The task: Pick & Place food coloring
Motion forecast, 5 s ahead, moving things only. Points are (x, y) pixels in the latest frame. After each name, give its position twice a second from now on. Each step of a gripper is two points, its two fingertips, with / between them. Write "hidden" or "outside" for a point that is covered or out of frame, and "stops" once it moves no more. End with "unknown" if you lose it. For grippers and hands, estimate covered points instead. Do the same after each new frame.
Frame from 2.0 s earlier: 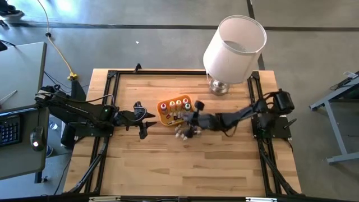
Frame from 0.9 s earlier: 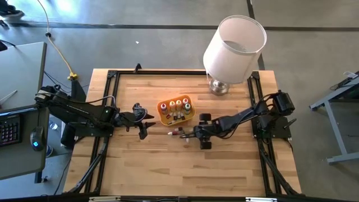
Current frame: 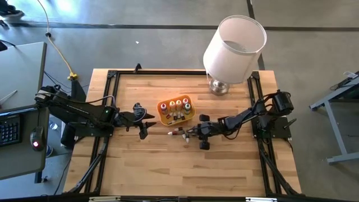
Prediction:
robot's right gripper: (194, 136)/(194, 134) (178, 116)/(179, 113) (178, 126)/(178, 121) (192, 135)/(191, 131) (191, 128)/(190, 124) (196, 125)/(198, 121) (197, 118)/(200, 115) (195, 121)/(198, 118) (197, 124)/(199, 120) (197, 121)/(199, 119) (196, 121)/(199, 118)

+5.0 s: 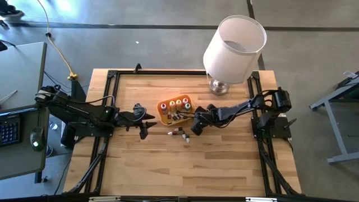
robot's right gripper: (196, 121)/(199, 118) (196, 122)/(198, 117) (197, 124)/(197, 119) (197, 121)/(196, 116) (195, 122)/(193, 117) (198, 122)/(196, 118) (196, 127)/(196, 125) (177, 113)/(178, 111) (180, 117)/(180, 113) (185, 141)/(183, 136) (187, 140)/(185, 136)

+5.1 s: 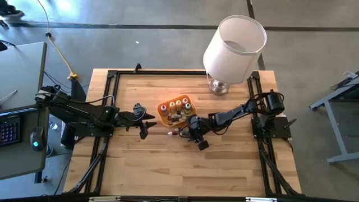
dark food coloring bottle: (186, 137) (182, 130) stops
robot's right gripper: (188, 140)/(186, 136) (185, 134)/(185, 129) (199, 137)/(201, 134) (200, 135)/(203, 133) (201, 136)/(204, 134) (200, 138)/(204, 136) (202, 138)/(205, 136) (202, 138)/(205, 135) (201, 143)/(201, 138) (203, 144)/(203, 140) (203, 143)/(203, 140)

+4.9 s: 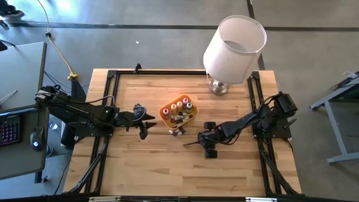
dark food coloring bottle: (182, 130) (182, 130) (182, 130) (182, 130) (182, 130) (182, 130) (182, 130) (182, 130) (182, 130) (182, 130) (180, 123)
blue food coloring bottle: (178, 132) (178, 132) (178, 132) (178, 132) (178, 132) (178, 132) (178, 132) (178, 132) (179, 131) (179, 131) (178, 124)
robot's right gripper: (204, 144)/(204, 140) (193, 141)/(193, 139) (180, 116)/(181, 113) (179, 118)/(181, 113) (175, 125)/(176, 120) (175, 126)/(176, 120) (175, 128)/(175, 123) (182, 133)/(182, 128) (183, 135)/(182, 130) (183, 134)/(182, 130) (179, 130)/(179, 127)

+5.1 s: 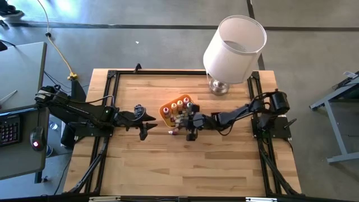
red food coloring bottle: (173, 133) (173, 133) (173, 133) (173, 133) (173, 133) (173, 133) (174, 134) (174, 135) (174, 137) (174, 139) (174, 143)
robot's left gripper: (156, 119)/(158, 124) (156, 117)/(158, 122) (156, 117)/(158, 122) (157, 121)/(158, 126) (163, 137)/(164, 141) (166, 131)/(167, 133) (167, 129)/(169, 131) (168, 132)/(170, 134) (169, 134)/(170, 136) (173, 135)/(174, 137) (170, 140)/(171, 141)
robot's right gripper: (179, 124)/(180, 121) (181, 117)/(182, 113) (180, 138)/(179, 133) (182, 134)/(182, 129) (183, 134)/(184, 129) (183, 135)/(184, 130) (179, 137)/(180, 133) (178, 138)/(178, 133) (178, 140)/(178, 135) (177, 142)/(177, 138) (177, 145)/(177, 140)

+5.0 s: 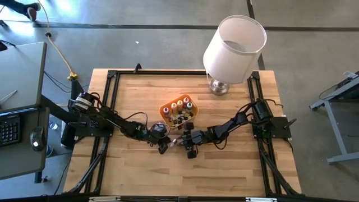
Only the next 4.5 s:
red food coloring bottle: (174, 143) (174, 143) (174, 142) (175, 141) (175, 140) (172, 124) (169, 119) stops
robot's right gripper: (177, 145)/(177, 140) (176, 146)/(175, 141) (176, 144)/(174, 139) (175, 144)/(174, 140) (175, 143)/(175, 141) (179, 118)/(180, 115) (181, 119)/(181, 115) (179, 133)/(179, 127) stops

